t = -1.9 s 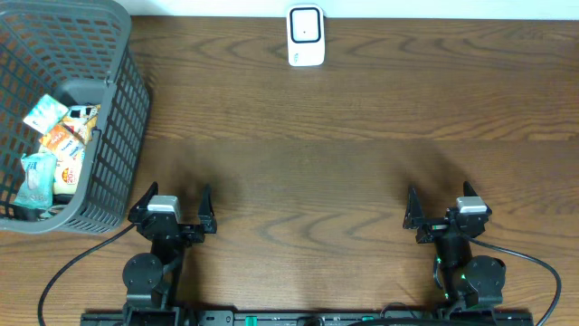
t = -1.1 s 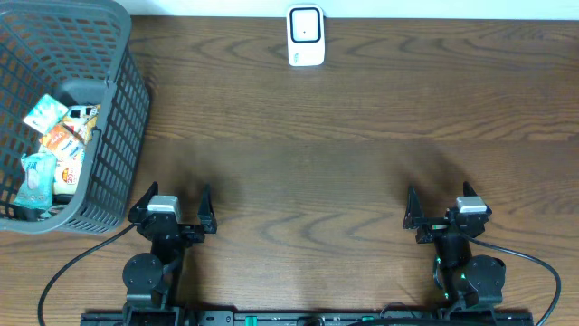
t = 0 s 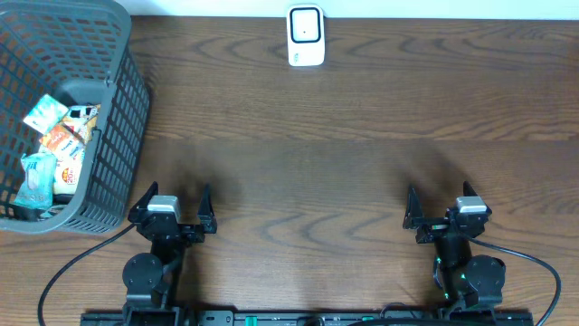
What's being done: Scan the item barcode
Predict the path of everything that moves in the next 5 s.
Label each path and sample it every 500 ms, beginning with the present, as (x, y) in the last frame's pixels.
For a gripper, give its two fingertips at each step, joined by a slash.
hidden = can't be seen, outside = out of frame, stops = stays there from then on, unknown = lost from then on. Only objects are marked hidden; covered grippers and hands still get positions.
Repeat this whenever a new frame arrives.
left gripper: (155, 182)/(207, 184) (160, 180)/(212, 186) (167, 170)/(221, 185) (170, 154)/(224, 169) (166, 146)/(222, 159) (151, 143)/(211, 150) (138, 140)/(199, 142) (112, 114)/(172, 101) (99, 104)/(157, 85) (71, 103)/(120, 84) (27, 100)/(63, 81)

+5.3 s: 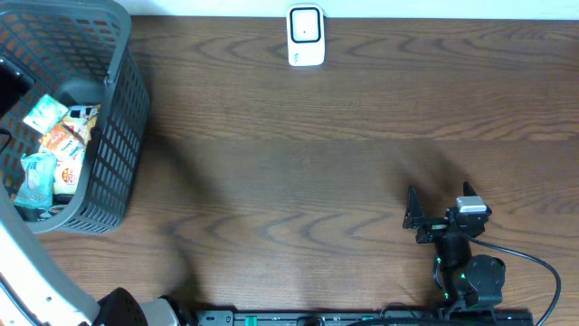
small orange tissue pack: (61, 142) (61, 142) (61, 142) (61, 142) (61, 142) (62, 142) (64, 143) (65, 143) (67, 143) (110, 102) (164, 50)
left gripper: (0, 98)/(29, 80) (3, 91)/(31, 71) (20, 110)/(59, 92) (29, 119)/(66, 101) (38, 127)/(73, 109) (46, 134)/(79, 116) (54, 140)/(86, 121) (61, 145)/(92, 126) (65, 146)/(92, 129) (105, 102)/(125, 94) (154, 47)/(167, 49)

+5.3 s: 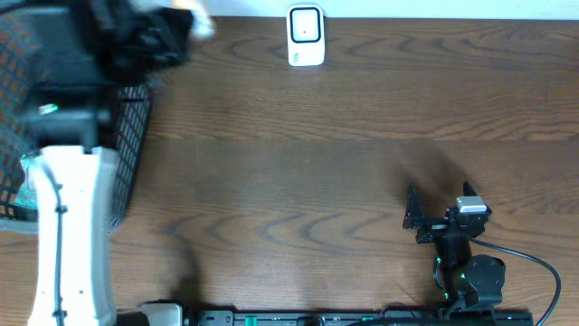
small orange tissue pack: (196, 19) (305, 74) (333, 120) (340, 131) stops
left gripper: (184, 14)/(192, 23) (300, 64)/(308, 78) (327, 105)/(342, 110) (307, 81)/(326, 94) (239, 22)/(251, 53) (101, 36)/(130, 55) (25, 107)/(58, 93) (61, 132)/(92, 118) (66, 138)/(91, 123) (68, 138)/(86, 127) (45, 113)/(59, 104)

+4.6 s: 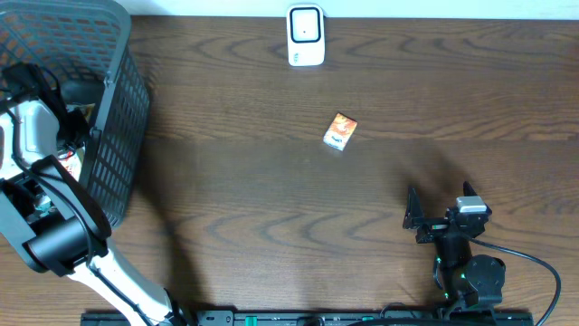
large cream packet with red label: (70, 149) (72, 146) (73, 145) (73, 145) (67, 133) (53, 107) (41, 68) (122, 42) (245, 65) (296, 110) (303, 116)
small teal tissue pack: hidden (47, 117) (47, 117) hidden hidden hidden (49, 141) stops
left gripper: (69, 138)/(85, 128) (36, 104)/(50, 95) (47, 106)/(70, 96) (70, 125)/(95, 114) (65, 123)/(84, 111) (49, 102)/(64, 93) (30, 73)/(41, 66) (106, 43)/(111, 44) (237, 52)/(241, 60) (302, 96)/(310, 100) (305, 114)/(314, 119)

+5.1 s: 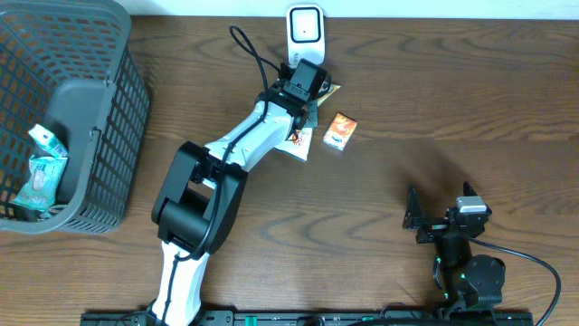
small orange tissue pack: (340, 131) (347, 133) (356, 132) stops
large cream packet with red label: (303, 116) (317, 124) (321, 128) stops
small teal tissue pack: (48, 140) (48, 140) (48, 140) (48, 140) (48, 140) (48, 140) (48, 140) (48, 140) (48, 140) (47, 139) (35, 113)
left gripper: (304, 116)/(313, 121) (326, 133)/(337, 139) (330, 130)/(346, 139) (276, 68)/(295, 82) (134, 24)/(152, 37) (5, 105)/(34, 88) (25, 120)/(53, 102) (31, 129)/(58, 111) (37, 138)/(63, 121) (40, 143)/(65, 127) (28, 118)/(50, 106)

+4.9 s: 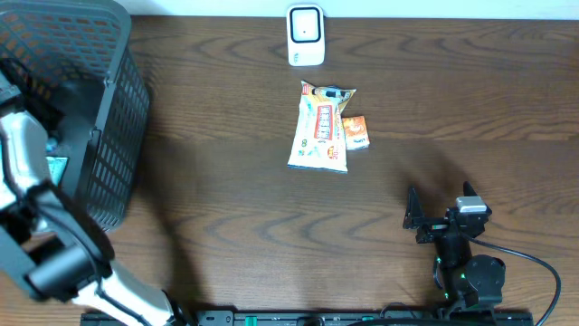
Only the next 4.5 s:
small teal tissue pack: (42, 135) (3, 24) (207, 32) (280, 76) (287, 101) (290, 113) stops
left gripper: (34, 138)/(59, 121) (0, 42)/(13, 43) (197, 26)/(205, 40) (274, 64)/(280, 78) (278, 69)/(284, 85) (275, 52)/(283, 72) (260, 38)/(269, 59) (302, 79)/(309, 100) (301, 98)/(311, 114) (285, 108)/(301, 117)

